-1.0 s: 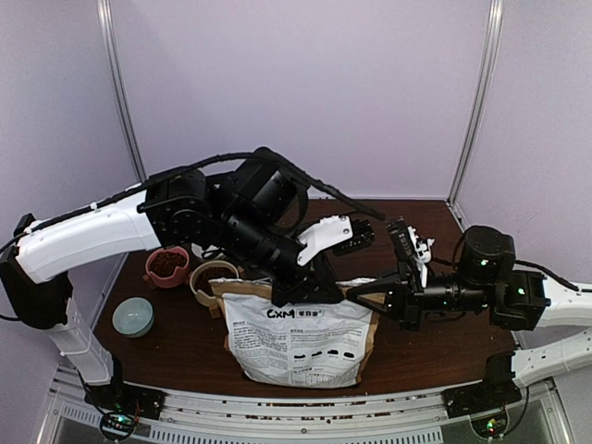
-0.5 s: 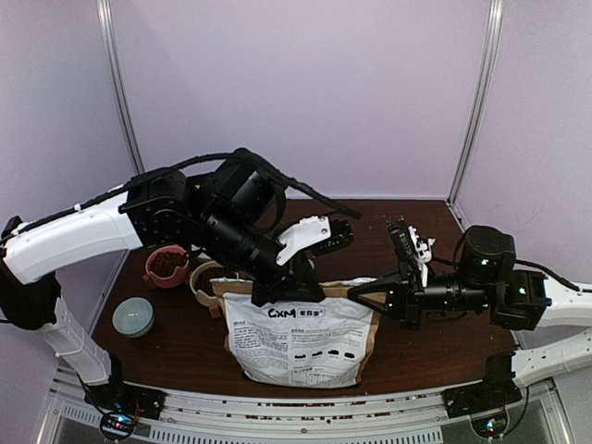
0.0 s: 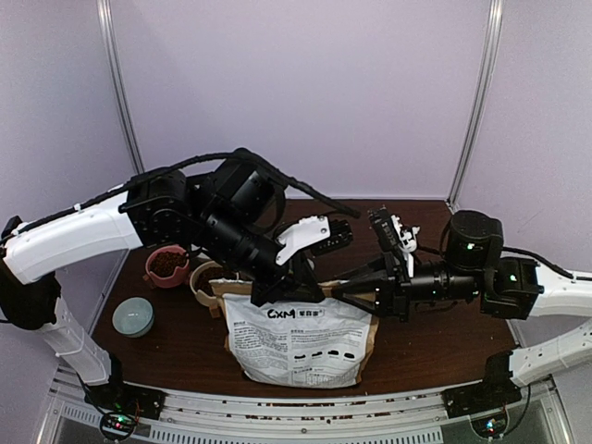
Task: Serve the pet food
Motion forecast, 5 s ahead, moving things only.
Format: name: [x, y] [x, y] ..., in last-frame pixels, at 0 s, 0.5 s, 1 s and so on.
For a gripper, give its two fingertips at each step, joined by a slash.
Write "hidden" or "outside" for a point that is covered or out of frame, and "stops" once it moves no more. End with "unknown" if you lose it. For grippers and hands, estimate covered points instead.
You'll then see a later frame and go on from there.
robot's left gripper: [321, 298]/[321, 299] [320, 298]/[320, 299] [320, 298]/[320, 299] [331, 288]/[332, 301] [337, 297]/[337, 298] [338, 290]/[339, 302] [345, 297]/[346, 298] [342, 293]/[343, 300] [328, 293]/[328, 295] [317, 292]/[317, 294] [303, 287]/[303, 290]
robot's right gripper: [333, 294]/[334, 283] [331, 299]/[333, 280] [341, 293]/[342, 285] [344, 292]/[344, 291] [357, 293]/[357, 284] [354, 294]/[354, 293] [362, 297]/[362, 289] [363, 296]/[363, 295] [365, 294]/[366, 293] [369, 294]/[369, 293] [373, 293]/[373, 292]

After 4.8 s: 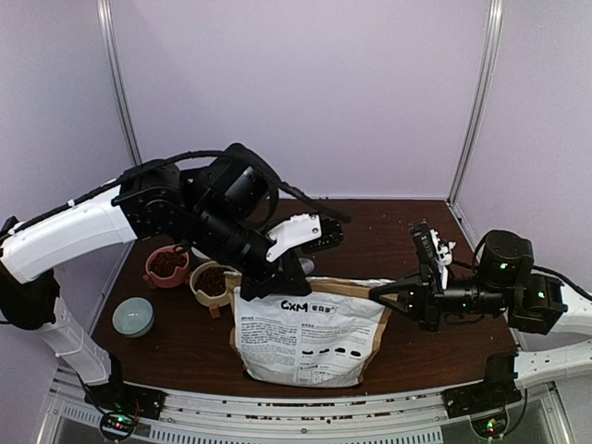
white and brown pet food bag: [308, 328] [311, 327] [314, 327] [317, 326] stops
robot's left gripper: [306, 289]/[306, 290] [299, 284]/[299, 289] [285, 279]/[286, 283] [280, 277]/[280, 278] [271, 270]/[272, 276] [263, 266]/[264, 272] [231, 215]/[240, 249] [181, 225]/[200, 239] [174, 230]/[193, 241] [173, 233]/[192, 244] [162, 223]/[188, 231]
robot's right gripper: [371, 293]/[371, 292] [374, 292]/[374, 291] [377, 291]/[377, 291] [380, 290]/[380, 290] [382, 290]/[383, 289] [385, 290]/[385, 289] [377, 280]/[387, 257] [320, 291]/[329, 273] [309, 291]/[313, 280] [295, 282]/[296, 280] [308, 234]/[336, 210]

